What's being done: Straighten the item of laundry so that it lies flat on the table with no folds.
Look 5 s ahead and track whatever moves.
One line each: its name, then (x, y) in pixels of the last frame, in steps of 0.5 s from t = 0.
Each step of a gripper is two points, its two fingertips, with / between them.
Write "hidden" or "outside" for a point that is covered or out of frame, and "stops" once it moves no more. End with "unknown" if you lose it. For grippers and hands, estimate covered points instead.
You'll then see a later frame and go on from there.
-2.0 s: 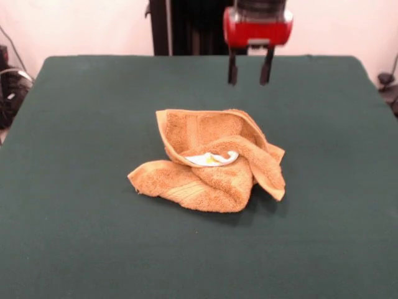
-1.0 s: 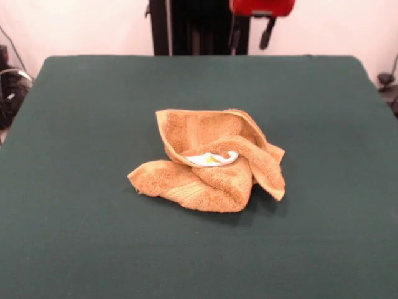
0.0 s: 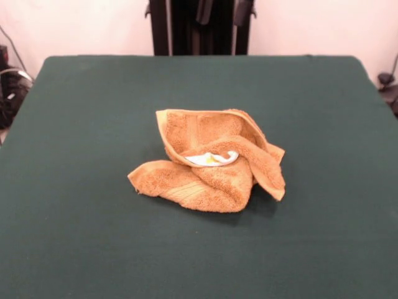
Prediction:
gripper: (235, 26)/(209, 24) (273, 29)/(248, 31) (303, 23)/(270, 24) (226, 50)/(198, 46) (141, 54)/(127, 46) (173, 50)/(161, 41) (238, 47)/(221, 38) (219, 65)/(201, 54) (169, 101)/(156, 88) (194, 112)/(179, 100) (247, 84)/(227, 73)

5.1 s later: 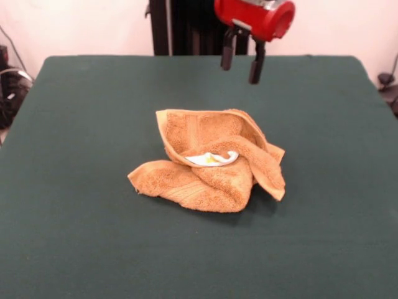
gripper: (248, 82)/(228, 71) (233, 88)/(215, 76) (222, 103)/(203, 92) (227, 130)/(209, 120) (227, 143)/(211, 133) (240, 135)/(222, 124) (241, 127)/(224, 116) (236, 118)/(219, 106) (234, 106)/(217, 94) (224, 109)/(208, 97) (218, 113)/(203, 101)

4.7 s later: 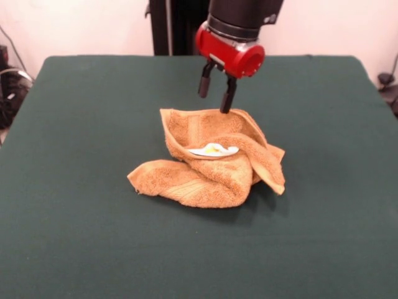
gripper: (220, 111)/(204, 99) (218, 113)/(203, 101) (224, 125)/(208, 114) (226, 140)/(211, 129) (231, 132)/(216, 121) (256, 76)/(240, 64) (245, 70)/(229, 58) (227, 103)/(213, 92) (221, 129)/(207, 119) (234, 134)/(222, 123) (241, 136)/(229, 125)

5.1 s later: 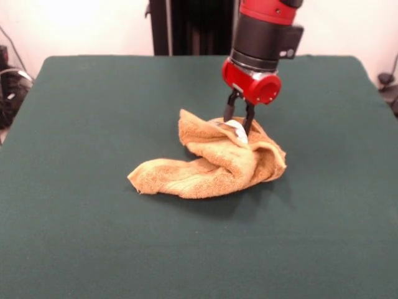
orange towel: (216, 158) (219, 153) stops
gripper: (240, 136)/(229, 125) (246, 132)/(234, 121) (251, 126)/(239, 115) (255, 122)/(243, 111) (258, 115)/(247, 103) (232, 119)/(224, 106) (248, 101)/(238, 88) (270, 80)/(258, 68) (245, 90)/(234, 78) (228, 98)/(214, 86) (239, 118)/(217, 110)

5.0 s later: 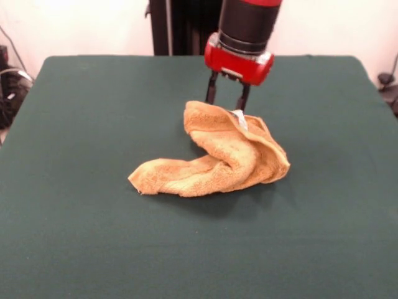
orange towel: (219, 152) (221, 156) (223, 159) (223, 160) (221, 162) (219, 162) (219, 162) (219, 162) (219, 162) (217, 158) (216, 159)
gripper: (232, 113)/(212, 104) (267, 126)/(242, 123) (279, 137)/(254, 135) (275, 142)/(249, 141) (274, 141)/(249, 141) (256, 134)/(237, 133) (233, 133)/(233, 133) (241, 135)/(214, 132) (245, 135)/(218, 132) (244, 146)/(220, 145) (233, 154)/(233, 154)

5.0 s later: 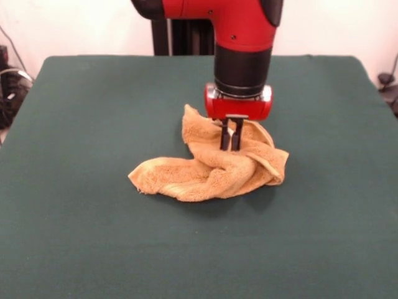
orange towel: (216, 159) (203, 148) (169, 116) (137, 113) (133, 125) (136, 133) (145, 121) (181, 100) (194, 105) (193, 117) (193, 117)
gripper: (232, 151)/(232, 151) (207, 118)/(207, 118) (144, 67)/(144, 67) (112, 59)/(112, 59) (117, 93)/(117, 93) (119, 117)/(119, 117) (139, 72)/(139, 72) (212, 12)/(212, 12) (243, 44)/(230, 37) (254, 66)/(253, 60) (228, 25)/(231, 17)

